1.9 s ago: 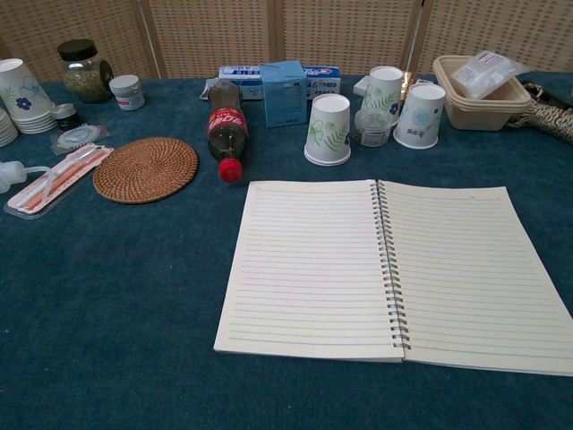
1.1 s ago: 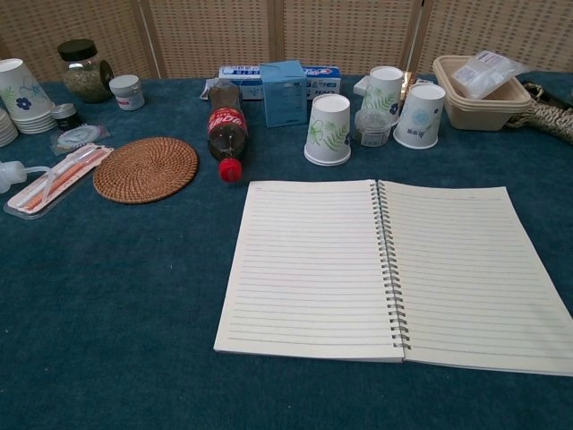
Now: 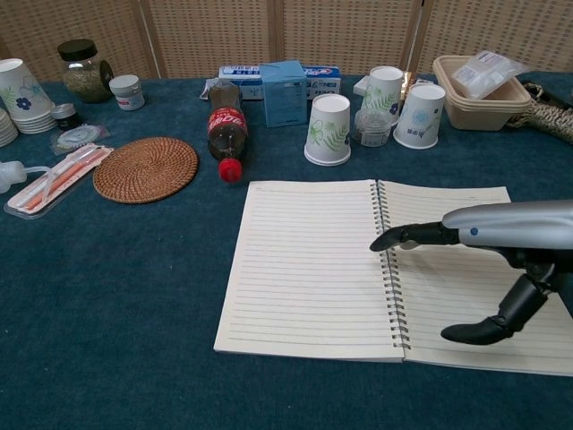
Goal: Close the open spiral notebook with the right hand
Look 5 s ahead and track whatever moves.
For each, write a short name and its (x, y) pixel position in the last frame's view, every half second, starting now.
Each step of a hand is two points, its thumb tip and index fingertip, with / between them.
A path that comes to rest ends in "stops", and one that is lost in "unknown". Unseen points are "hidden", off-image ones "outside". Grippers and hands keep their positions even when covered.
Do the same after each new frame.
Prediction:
white spiral notebook: (391, 271) (397, 271) (445, 288) (458, 292) (466, 295) (466, 295) (481, 302) (505, 313) (538, 325) stops
right robot hand: (441, 333)/(370, 248) (466, 361)/(395, 273) (538, 398)/(449, 297) (560, 410)/(497, 311) (571, 384)/(506, 286) (571, 378)/(486, 282) (571, 397)/(509, 298) (571, 421)/(565, 321) outside outside outside

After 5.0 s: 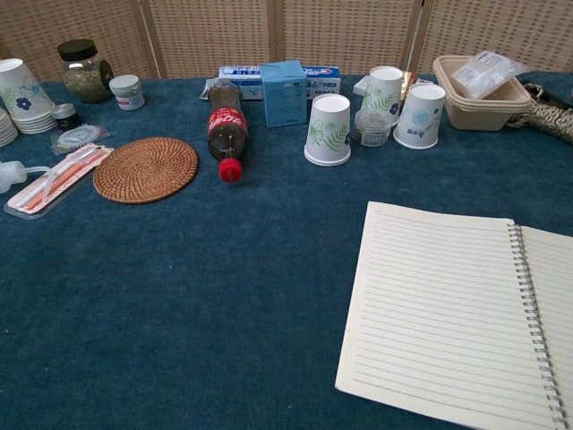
white spiral notebook: (539, 326) (539, 326) (539, 326) (519, 320) (482, 300) (440, 268) (388, 255) (357, 251) (339, 252) (335, 259) (334, 261)
right robot hand: outside outside outside outside outside (571, 273)/(555, 108) (469, 249)/(421, 89) (371, 236)/(305, 80) (304, 240)/(236, 102) (320, 220)/(258, 106) (393, 187)/(334, 66)

